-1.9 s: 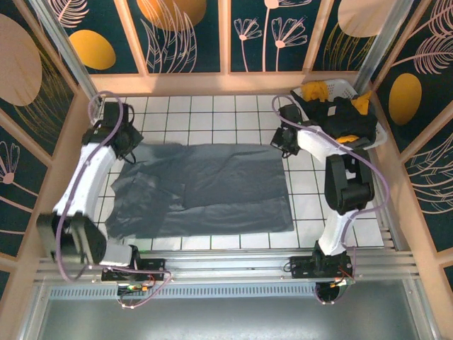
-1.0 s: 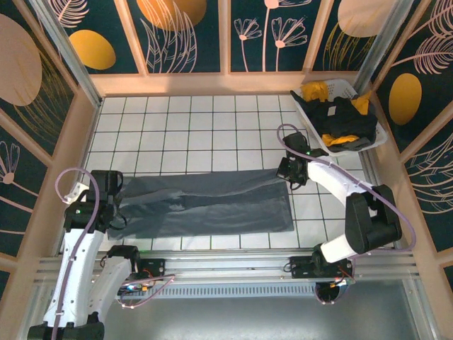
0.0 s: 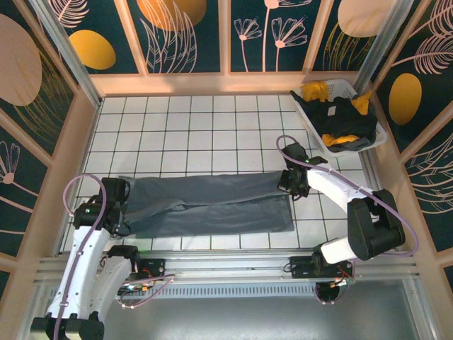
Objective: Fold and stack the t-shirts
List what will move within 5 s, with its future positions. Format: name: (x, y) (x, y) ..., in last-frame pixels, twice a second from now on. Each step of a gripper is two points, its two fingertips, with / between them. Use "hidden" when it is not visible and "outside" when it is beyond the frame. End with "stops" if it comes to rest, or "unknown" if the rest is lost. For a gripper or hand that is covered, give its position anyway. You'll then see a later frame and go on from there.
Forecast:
gray t-shirt: (200, 205) (200, 205) (200, 205) (200, 205) (204, 194) (209, 179) (214, 165) stops
robot's left gripper: (110, 218)/(110, 218) (110, 207)/(110, 207) (122, 224)/(123, 222) (129, 191)/(135, 181) (134, 185)/(139, 177) (140, 147)/(147, 137) (174, 155)/(183, 149) (177, 161)/(185, 158) (181, 159)/(182, 158) (176, 161)/(184, 157) (180, 163)/(185, 161)
robot's right gripper: (289, 190)/(289, 190) (286, 187)/(294, 189) (281, 178)/(289, 181) (267, 181)/(274, 184) (269, 178)/(279, 184) (270, 134)/(280, 140) (247, 128)/(258, 133) (246, 132)/(257, 138) (246, 135)/(257, 140) (242, 137)/(253, 142) (241, 140)/(252, 145)

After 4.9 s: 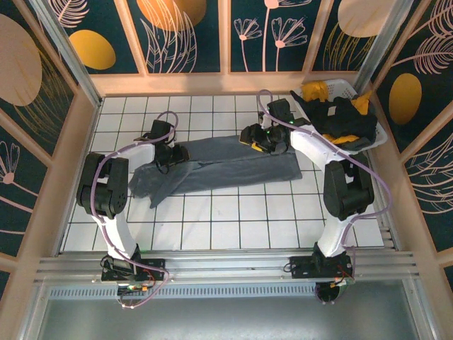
robot's left gripper: (179, 161)/(186, 158) (181, 166)/(181, 166) (190, 173)/(190, 173) (200, 179)/(200, 179) (198, 185)/(202, 181) (144, 177)/(151, 170) (143, 185)/(148, 180) (146, 181)/(146, 180) (143, 168)/(143, 168) (141, 151)/(141, 151) (137, 158)/(143, 154)
robot's right gripper: (241, 140)/(252, 146) (241, 139)/(252, 145) (241, 139)/(252, 144) (242, 143)/(252, 148) (242, 145)/(252, 150) (222, 151)/(232, 155) (217, 155)/(226, 158) (216, 154)/(226, 158) (216, 153)/(225, 157) (218, 152)/(227, 156) (225, 151)/(234, 155)

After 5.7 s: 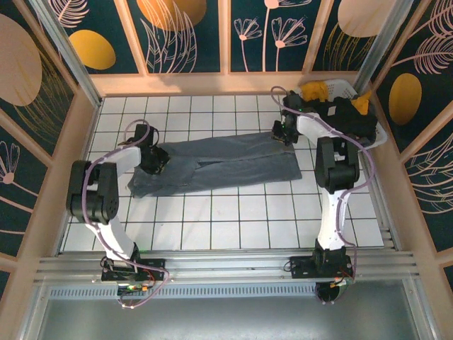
gray t-shirt: (214, 164) (221, 157) (232, 161) (234, 164) (234, 164) (234, 164) (234, 159) (233, 141) (232, 135) stops
robot's left gripper: (163, 167)/(166, 162) (179, 133)/(182, 128) (230, 110)/(232, 104) (218, 113)/(225, 105) (195, 218)/(207, 214) (202, 231)/(211, 227) (212, 216)/(212, 216) (208, 154)/(208, 154) (205, 132)/(208, 129) (193, 156)/(200, 148) (203, 176)/(209, 169)
robot's right gripper: (275, 138)/(279, 139) (278, 174)/(282, 175) (237, 207)/(246, 211) (256, 209)/(269, 214) (261, 225)/(272, 227) (266, 228)/(269, 228) (264, 218)/(264, 218) (257, 155)/(258, 155) (253, 130)/(258, 132) (261, 138)/(273, 144) (259, 167)/(269, 174)

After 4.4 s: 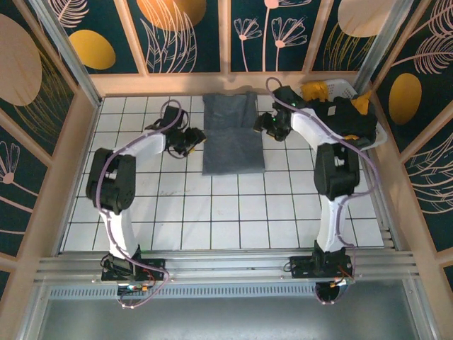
gray t-shirt: (232, 135) (232, 135) (232, 134) (231, 143) (233, 151) (231, 140) (233, 133) (235, 131) (235, 131) (235, 131) (200, 123)
robot's left gripper: (194, 148)/(203, 140) (203, 175)/(209, 167) (208, 169)/(209, 167) (205, 174)/(206, 174) (204, 179)/(204, 179) (202, 132)/(202, 131) (208, 110)/(208, 110) (196, 121)/(203, 110) (227, 161)/(233, 148) (236, 151)/(237, 145) (193, 137)/(193, 137)
robot's right gripper: (257, 130)/(270, 136) (259, 166)/(270, 173) (260, 167)/(262, 169) (261, 174)/(261, 174) (259, 188)/(259, 188) (260, 137)/(260, 137) (262, 116)/(262, 116) (265, 94)/(276, 104) (267, 136)/(279, 146) stops

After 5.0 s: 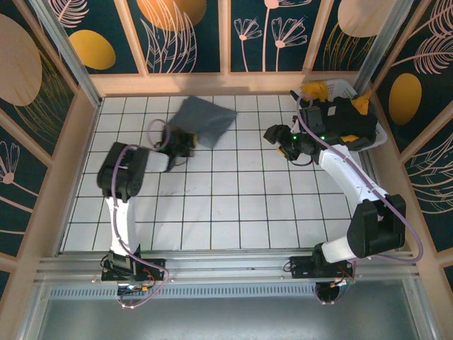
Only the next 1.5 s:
gray t-shirt: (200, 123) (137, 120) stops
robot's left gripper: (195, 137)/(195, 137) (142, 136)/(142, 136) (133, 144)/(138, 124) (116, 150)/(131, 130)
robot's right gripper: (266, 138)/(277, 148) (258, 140)/(269, 150) (250, 126)/(263, 139) (304, 124)/(323, 137)

